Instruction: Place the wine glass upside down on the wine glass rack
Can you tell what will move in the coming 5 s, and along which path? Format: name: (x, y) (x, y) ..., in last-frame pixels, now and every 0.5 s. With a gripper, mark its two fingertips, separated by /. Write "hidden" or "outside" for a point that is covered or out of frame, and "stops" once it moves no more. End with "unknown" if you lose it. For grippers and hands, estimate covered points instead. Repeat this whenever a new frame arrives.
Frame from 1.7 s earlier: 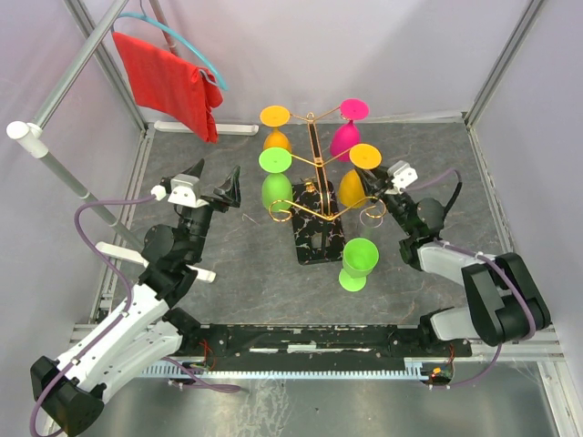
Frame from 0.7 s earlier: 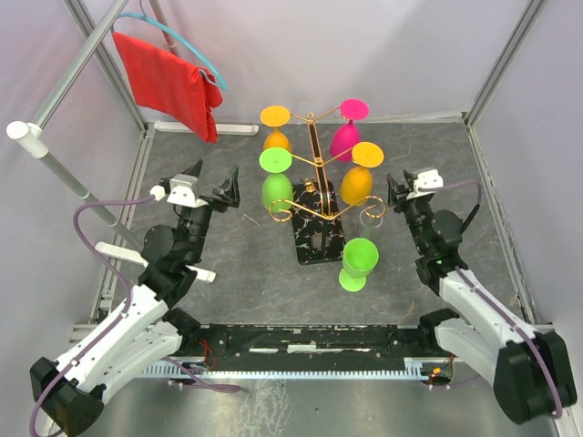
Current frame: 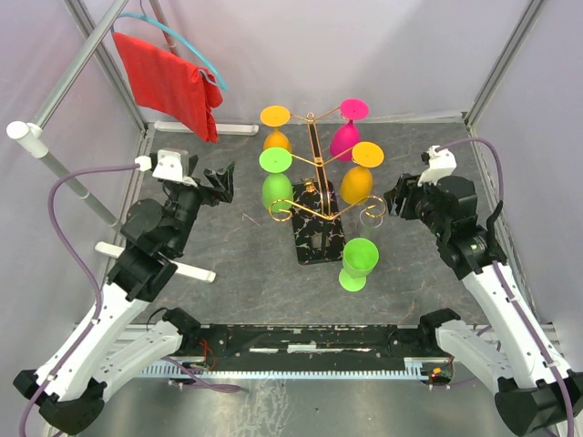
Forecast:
clear wine glass: (369, 229) (369, 229) (369, 229) (370, 228) (381, 228) (408, 206) (406, 148) (342, 133) (278, 147) (248, 167) (238, 173)
robot's left gripper: (199, 155)/(233, 160) (198, 167)/(230, 171) (199, 169)/(231, 173) (197, 169)/(229, 172) (197, 170)/(229, 173) (205, 175)/(235, 170) (209, 175)/(226, 157) (237, 175)/(234, 150) (247, 164)/(234, 138) (235, 161)/(219, 139) (228, 159)/(219, 146)
robot's right gripper: (385, 193)/(405, 192) (382, 214)/(397, 213) (378, 213)/(392, 212) (375, 215)/(386, 214) (386, 213)/(386, 213) (428, 201)/(428, 201) (432, 144)/(432, 144) (385, 116)/(385, 116) (304, 145)/(304, 145) (264, 168)/(264, 168) (260, 173)/(260, 173)

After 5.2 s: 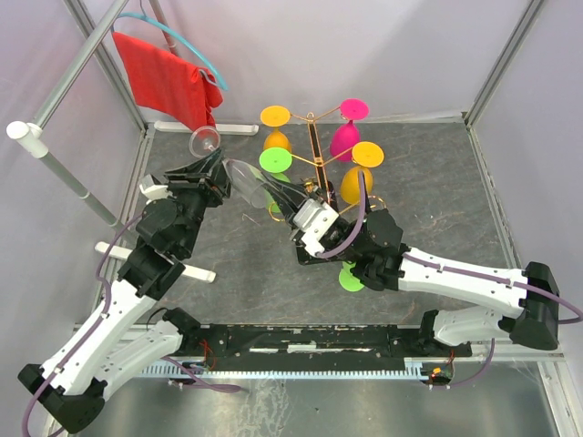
clear wine glass: (237, 173) (235, 169) (234, 165) (232, 157) (224, 142) (259, 150) (303, 161) (313, 202) (298, 234) (291, 234) (293, 231)
robot's left gripper: (230, 158)/(223, 147) (227, 152)/(225, 150) (223, 145)/(222, 142) (216, 133)/(215, 131) (219, 111)/(221, 111) (266, 123)/(270, 125) (313, 118)/(316, 121) (351, 223)/(354, 227) (311, 227)/(314, 230) (302, 219)/(305, 221) (298, 218)/(301, 219)
robot's right gripper: (259, 175)/(259, 175) (258, 178)/(258, 178) (274, 185)/(285, 172) (300, 198)/(325, 174) (344, 175)/(382, 155) (373, 127)/(415, 116) (418, 127)/(454, 128) (426, 142)/(460, 145) (421, 151)/(454, 154) (420, 152)/(453, 155) (418, 155)/(451, 158)

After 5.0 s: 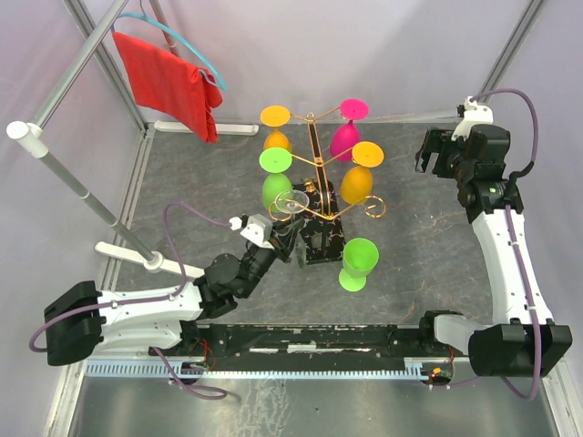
clear wine glass: (293, 230) (275, 231) (282, 234) stops
robot's left gripper: (298, 217)/(301, 218) (281, 216)/(283, 217) (288, 219)/(290, 220) (291, 219)/(297, 222) (265, 223)/(285, 233) (234, 227)/(261, 234) (216, 199)/(248, 204) (260, 149)/(297, 160) (299, 138)/(335, 155) stops
robot's right gripper: (419, 155)/(452, 157) (419, 155)/(452, 157) (419, 156)/(452, 158) (418, 157)/(452, 159) (418, 158)/(452, 160) (420, 178)/(454, 180) (409, 211)/(438, 213) (393, 229)/(419, 228) (389, 235)/(414, 234) (373, 244)/(397, 241) (371, 243)/(390, 240)

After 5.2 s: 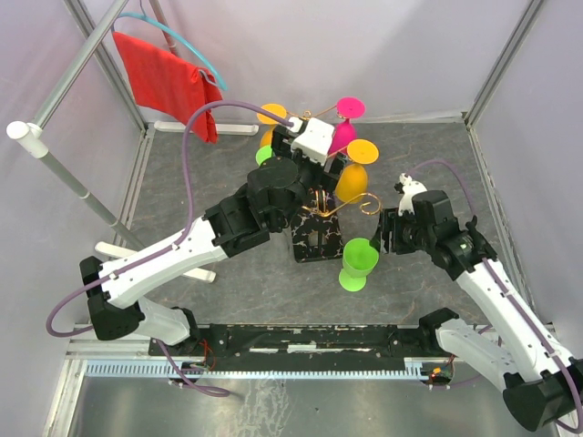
green wine glass: (358, 263) (358, 263) (367, 254) (404, 206) (425, 138) (393, 128) (364, 135) (351, 147) (349, 144) (341, 135) (312, 152)
robot's left gripper: (301, 138)/(337, 154) (297, 138)/(333, 153) (290, 138)/(327, 151) (280, 142)/(319, 151) (285, 147)/(318, 139) (307, 145)/(313, 121) (324, 146)/(326, 121) (335, 141)/(336, 124) (335, 122)/(335, 122) (334, 100)/(334, 100) (308, 110)/(308, 110)
robot's right gripper: (370, 243)/(390, 240) (367, 248)/(382, 246) (384, 244)/(384, 244) (429, 196)/(429, 196) (453, 129)/(453, 129) (412, 118)/(412, 118) (397, 130)/(397, 130) (378, 140)/(378, 140) (378, 142)/(378, 142) (372, 163)/(403, 142) (376, 127)/(415, 114)

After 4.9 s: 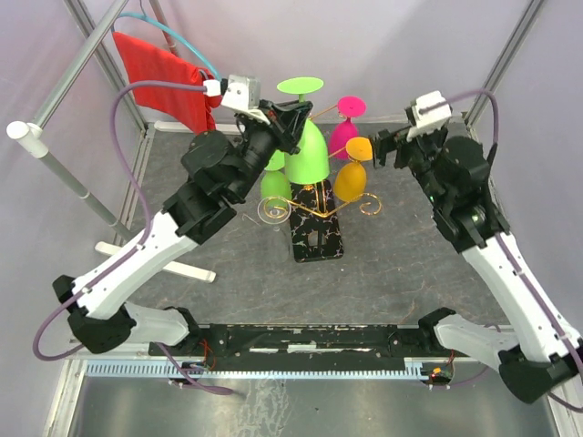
green wine glass: (304, 137) (346, 225) (354, 266) (343, 246) (352, 255) (352, 251) (351, 245) (349, 230) (359, 228) (369, 226) (368, 229)
robot's left gripper: (310, 102)/(310, 102) (369, 196)/(369, 196) (373, 257)/(373, 257) (353, 227)/(353, 227) (361, 235)/(361, 235) (360, 230)/(360, 230) (360, 226)/(360, 226) (353, 209)/(353, 209) (364, 204)/(364, 204) (377, 206)/(377, 206) (375, 212)/(375, 212)
robot's right gripper: (373, 133)/(411, 118) (423, 116)/(461, 116) (438, 132)/(472, 138) (434, 137)/(468, 143) (435, 143)/(469, 148) (435, 146)/(471, 150) (435, 148)/(470, 152) stops

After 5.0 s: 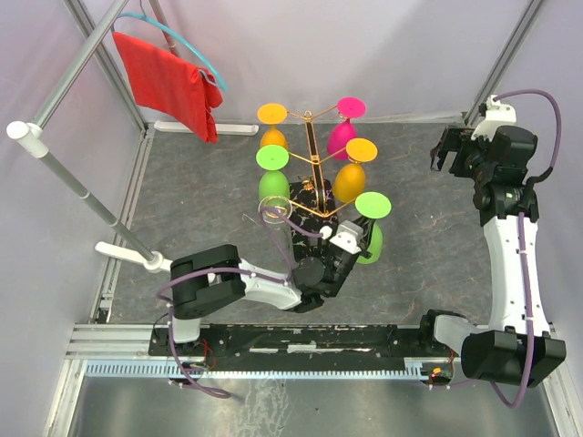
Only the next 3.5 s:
robot's left gripper: (375, 211)/(375, 211) (361, 214)/(371, 218) (342, 219)/(368, 229) (351, 251)/(380, 268) (351, 214)/(382, 237) (286, 121)/(322, 137) (231, 111)/(265, 119) (231, 113)/(264, 121)
robot's right gripper: (434, 151)/(469, 154) (433, 152)/(469, 155) (433, 152)/(468, 155) (431, 154)/(465, 156) (427, 150)/(460, 154) (426, 147)/(459, 151) (431, 145)/(464, 151) (448, 136)/(483, 147)

